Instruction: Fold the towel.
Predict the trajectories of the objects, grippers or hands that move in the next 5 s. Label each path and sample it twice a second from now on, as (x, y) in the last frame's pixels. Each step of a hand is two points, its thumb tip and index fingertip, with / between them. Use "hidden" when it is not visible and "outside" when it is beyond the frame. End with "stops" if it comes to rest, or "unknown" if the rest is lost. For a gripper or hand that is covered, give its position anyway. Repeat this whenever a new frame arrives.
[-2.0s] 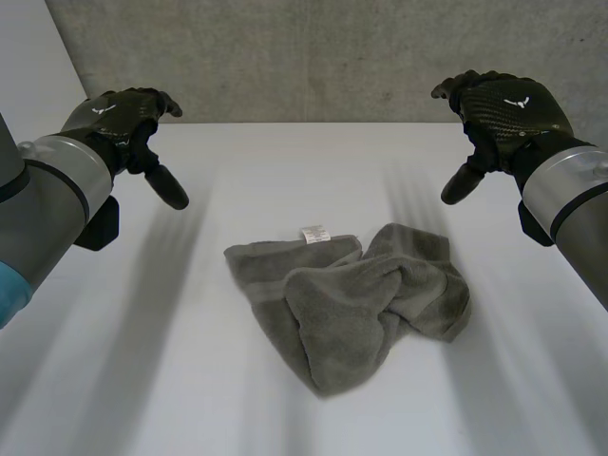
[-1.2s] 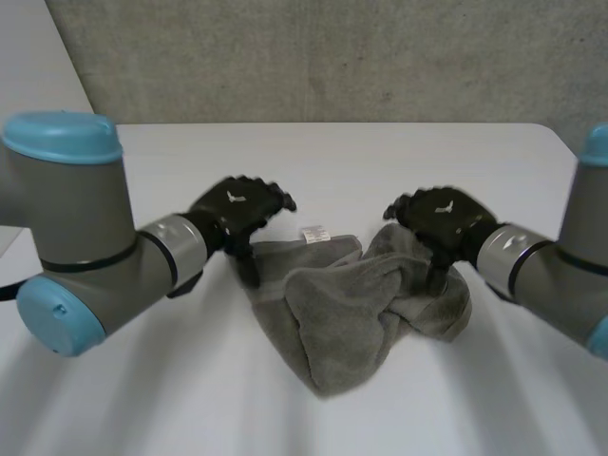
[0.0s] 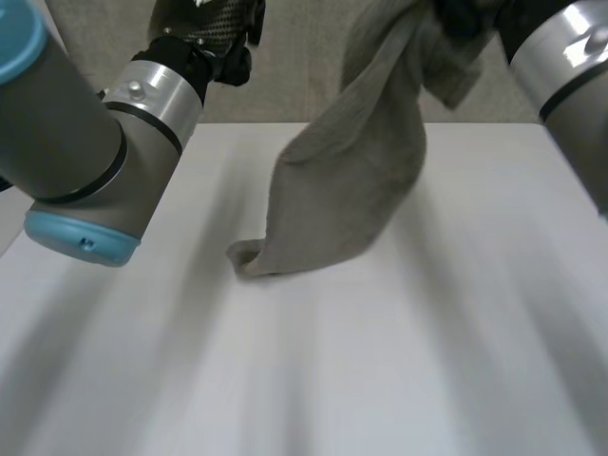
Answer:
gray towel: (356, 152) (340, 264) (347, 286) (353, 309) (353, 309) (350, 309) (343, 306) (338, 308) (336, 310) (342, 304) (388, 296)
left robot hand: (242, 76)/(254, 43) (272, 276)/(298, 204) (287, 314)/(327, 253) (302, 353)/(355, 301) (296, 325)/(334, 288) (277, 329)/(304, 294) (277, 336)/(296, 298) (274, 326)/(288, 292) (273, 318)/(287, 284) (263, 304)/(277, 259) (234, 266)/(253, 170)
right robot hand: (454, 33)/(439, 5) (423, 312)/(374, 261) (435, 338)/(390, 271) (447, 365)/(407, 281) (443, 372)/(400, 288) (388, 385)/(348, 316) (379, 385)/(340, 297) (361, 402)/(332, 305) (335, 399)/(318, 322) (356, 348)/(342, 316) (496, 290)/(460, 258)

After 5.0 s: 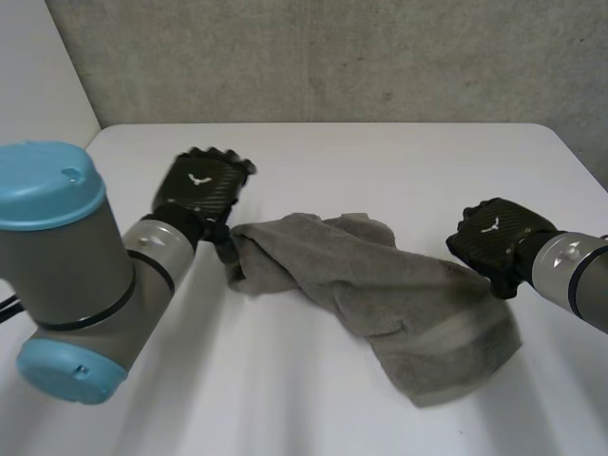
gray towel: (388, 296) (388, 299) (333, 249) (299, 211) (308, 281) (305, 281) (300, 279) (294, 253) (299, 162) (285, 188) (285, 260)
left robot hand: (234, 266)/(253, 170) (288, 298)/(325, 230) (242, 217)/(256, 195) (228, 255)/(237, 226) (228, 288)/(248, 203) (215, 287)/(243, 227) (211, 282)/(230, 245) (206, 260)/(219, 239) (181, 135)/(192, 116) (190, 231)/(204, 211) (201, 309)/(228, 237)
right robot hand: (496, 290)/(460, 258) (436, 334)/(404, 252) (409, 215)/(387, 185) (399, 228)/(357, 188) (425, 297)/(368, 218) (430, 340)/(385, 260) (421, 346)/(381, 280) (423, 264)/(401, 232) (437, 85)/(416, 59) (425, 188)/(394, 145) (420, 282)/(383, 237)

